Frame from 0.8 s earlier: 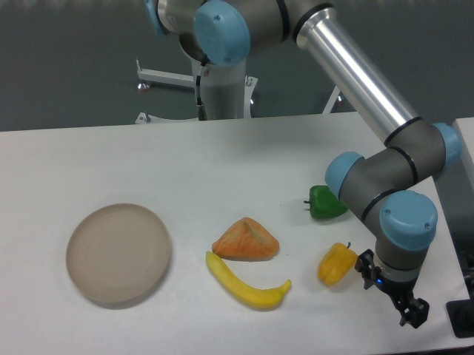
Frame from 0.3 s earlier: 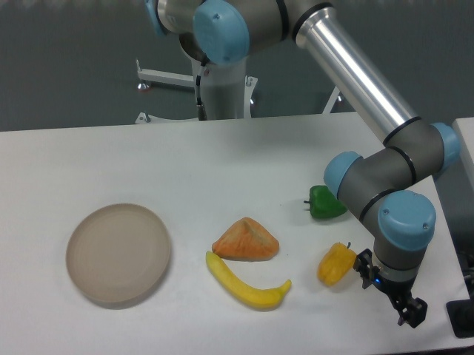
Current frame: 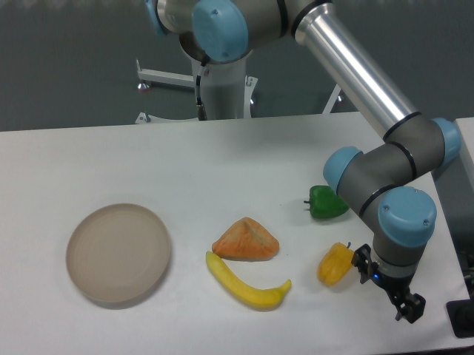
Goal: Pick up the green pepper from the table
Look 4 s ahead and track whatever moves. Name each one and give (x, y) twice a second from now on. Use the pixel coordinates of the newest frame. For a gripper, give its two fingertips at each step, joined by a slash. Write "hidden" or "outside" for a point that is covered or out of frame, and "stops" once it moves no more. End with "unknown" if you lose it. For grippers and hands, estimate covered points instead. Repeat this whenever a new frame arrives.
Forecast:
gripper: (401, 316)/(367, 282) (375, 284)/(345, 250) (359, 244)/(339, 208) (348, 220)/(335, 184) (343, 214)/(331, 179) (341, 214)/(329, 180) (334, 214)/(323, 180) (331, 213)/(322, 187) (333, 211)/(327, 195)

